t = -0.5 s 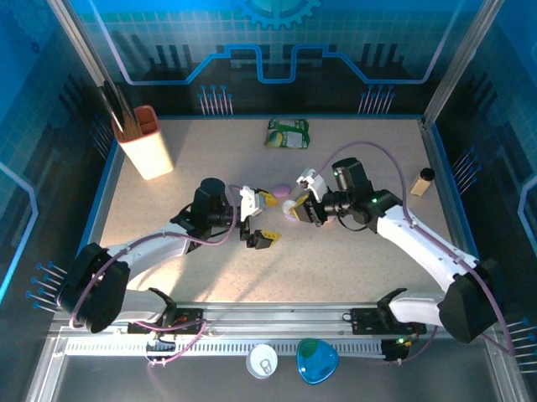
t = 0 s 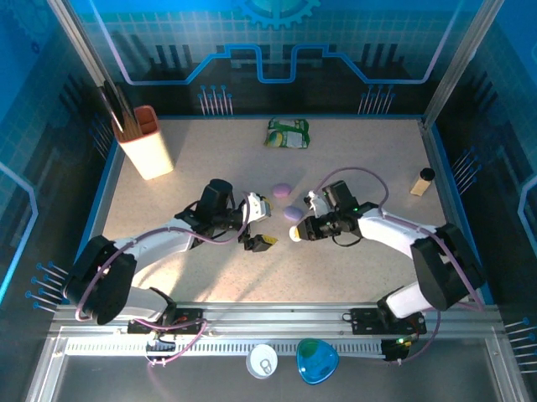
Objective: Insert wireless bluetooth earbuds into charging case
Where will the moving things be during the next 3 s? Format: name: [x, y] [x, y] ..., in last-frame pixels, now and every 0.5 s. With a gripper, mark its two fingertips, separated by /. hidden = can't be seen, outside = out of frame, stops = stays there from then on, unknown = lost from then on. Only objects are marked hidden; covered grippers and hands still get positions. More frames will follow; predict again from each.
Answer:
robot's left gripper: [272, 209]/[276, 239] [270, 205]/[276, 234] [218, 175]/[243, 191] [182, 186]/[210, 191] [175, 186]/[203, 187] stops
robot's right gripper: [300, 231]/[304, 230] [300, 226]/[314, 225] [339, 184]/[368, 180] [349, 193]/[378, 190] [353, 189]/[382, 188] stops

